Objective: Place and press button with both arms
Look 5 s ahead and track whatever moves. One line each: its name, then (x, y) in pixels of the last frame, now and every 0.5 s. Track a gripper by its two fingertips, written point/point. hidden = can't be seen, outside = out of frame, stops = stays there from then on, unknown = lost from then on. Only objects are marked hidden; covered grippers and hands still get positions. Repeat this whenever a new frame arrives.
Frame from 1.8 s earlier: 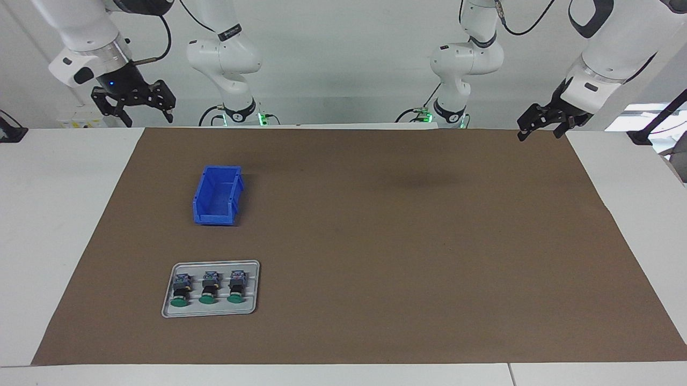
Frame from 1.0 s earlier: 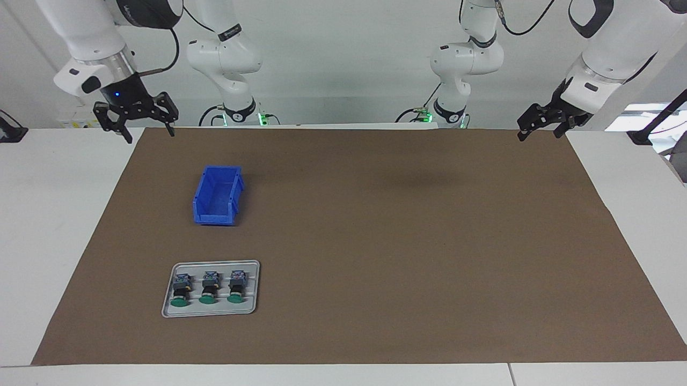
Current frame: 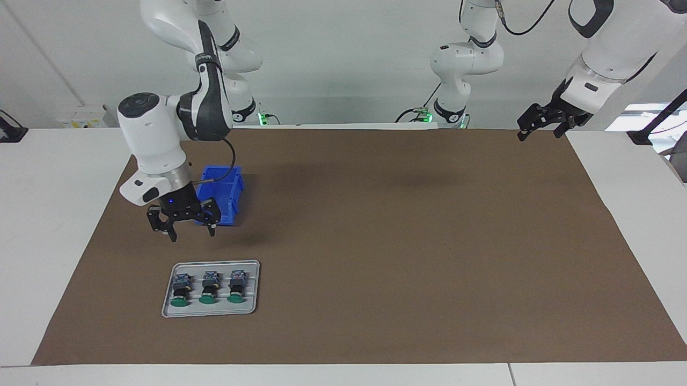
green-capped push button: (236, 286) (236, 286) (236, 286) (236, 286) (236, 286) (236, 286) (236, 286) (237, 286) (236, 281) (246, 267) (264, 249)
robot's right gripper: (176, 239)/(211, 235) (186, 257)/(222, 251) (183, 261)/(218, 254) (201, 289)/(235, 283) (217, 294)/(249, 288) (222, 292)/(252, 286) (223, 290)/(252, 285) (229, 289)/(246, 286) (231, 287)/(246, 284) (210, 259)/(226, 258) (243, 241)/(254, 251)

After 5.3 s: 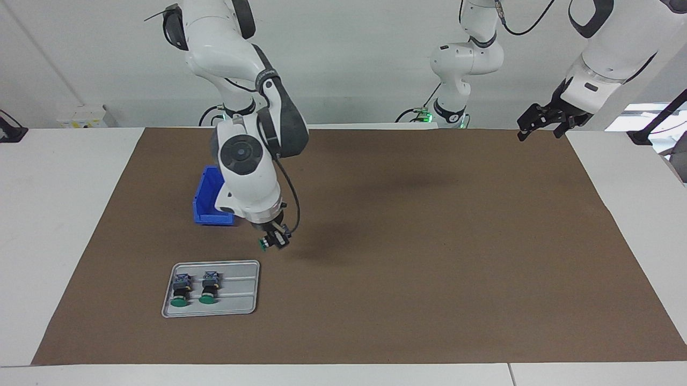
green-capped push button: (274, 239) (318, 225) (348, 219) (353, 221) (352, 221) stops
robot's left gripper: (523, 137)/(557, 134) (523, 137)/(557, 134) (523, 137)/(557, 134) (523, 137)/(557, 134) (523, 137)/(557, 134) (523, 137)/(557, 134) (523, 137)/(556, 133) (518, 143)/(543, 128) (470, 175)/(476, 148) (394, 208)/(392, 181) (354, 223)/(350, 198)
robot's right gripper: (271, 233)/(279, 245) (318, 217)/(324, 230) (348, 216)/(352, 228) (353, 215)/(357, 227) (349, 218)/(352, 229) (346, 215)/(349, 228) (342, 207)/(348, 229) (309, 202)/(324, 223) (242, 198)/(267, 213) (160, 187)/(193, 193) (137, 147)/(174, 153)

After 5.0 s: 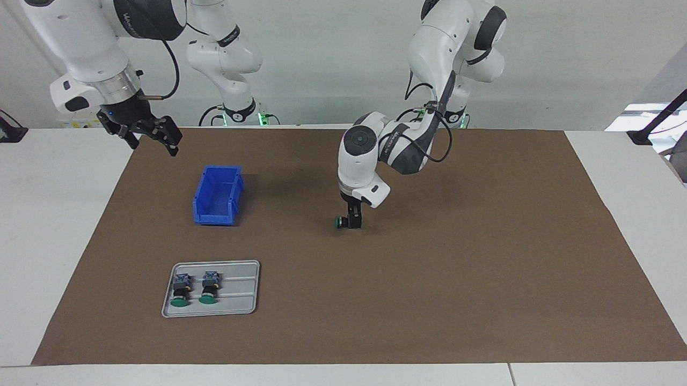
green-capped push button: (348, 222) (348, 222) (348, 222) (348, 222) (348, 223) (354, 212) (351, 201) (356, 203) (353, 200) (353, 203) (352, 207)
robot's left gripper: (354, 223)/(351, 197) (344, 234)/(340, 208) (343, 237)/(338, 213) (341, 234)/(338, 218) (341, 232)/(338, 221) (347, 221)/(345, 209) (345, 207)/(344, 195) (351, 209)/(350, 197) (347, 204)/(346, 194) (339, 208)/(338, 197) (348, 209)/(347, 199)

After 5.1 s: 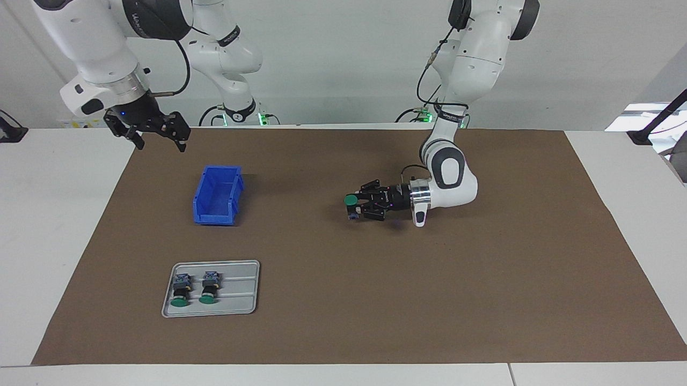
robot's left gripper: (348, 209)/(348, 200) (348, 212)/(347, 203) (347, 215)/(346, 205) (355, 223)/(352, 201) (365, 218)/(364, 198) (389, 204)/(396, 185) (410, 175)/(429, 162) (403, 170)/(423, 162) (374, 174)/(376, 174) (361, 191)/(361, 191) (355, 202)/(355, 202)

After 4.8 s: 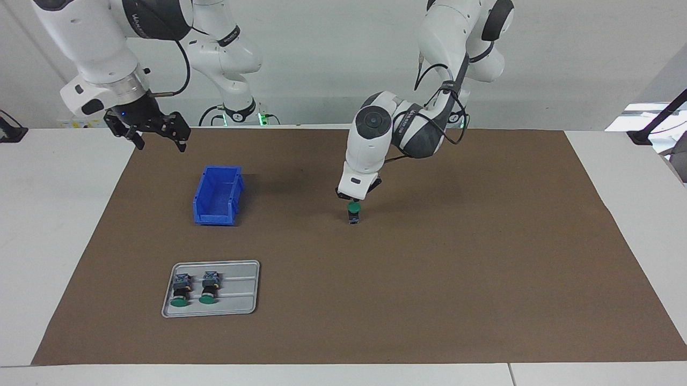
robot's left gripper: (355, 199)/(356, 199) (354, 204)/(355, 204) (354, 206)/(354, 205) (353, 207)/(353, 207) (353, 206)/(354, 206) (363, 198)/(363, 198) (412, 187)/(428, 179) (470, 182)/(499, 169) (524, 154)/(557, 146) (522, 148)/(556, 144) (517, 149)/(552, 145)
robot's right gripper: (143, 146)/(182, 149) (143, 146)/(182, 149) (143, 146)/(182, 149) (143, 146)/(182, 149) (143, 146)/(182, 149) (143, 146)/(182, 149) (144, 145)/(182, 147) (173, 170)/(210, 169) (247, 191)/(280, 190) (291, 197)/(322, 193) (323, 210)/(353, 206)

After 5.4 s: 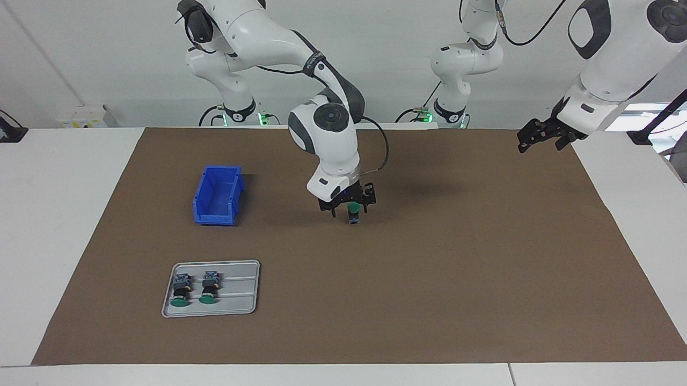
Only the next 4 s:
green-capped push button: (353, 212) (353, 212) (353, 212) (353, 212) (343, 209) (330, 205) (286, 194) (236, 182) (188, 171)
robot's right gripper: (335, 215)/(363, 211) (342, 215)/(370, 212) (341, 214)/(367, 212) (345, 215)/(363, 214) (347, 216)/(359, 215) (327, 208)/(339, 209) (264, 187)/(278, 189) (200, 169)/(213, 175) (179, 167)/(186, 176)

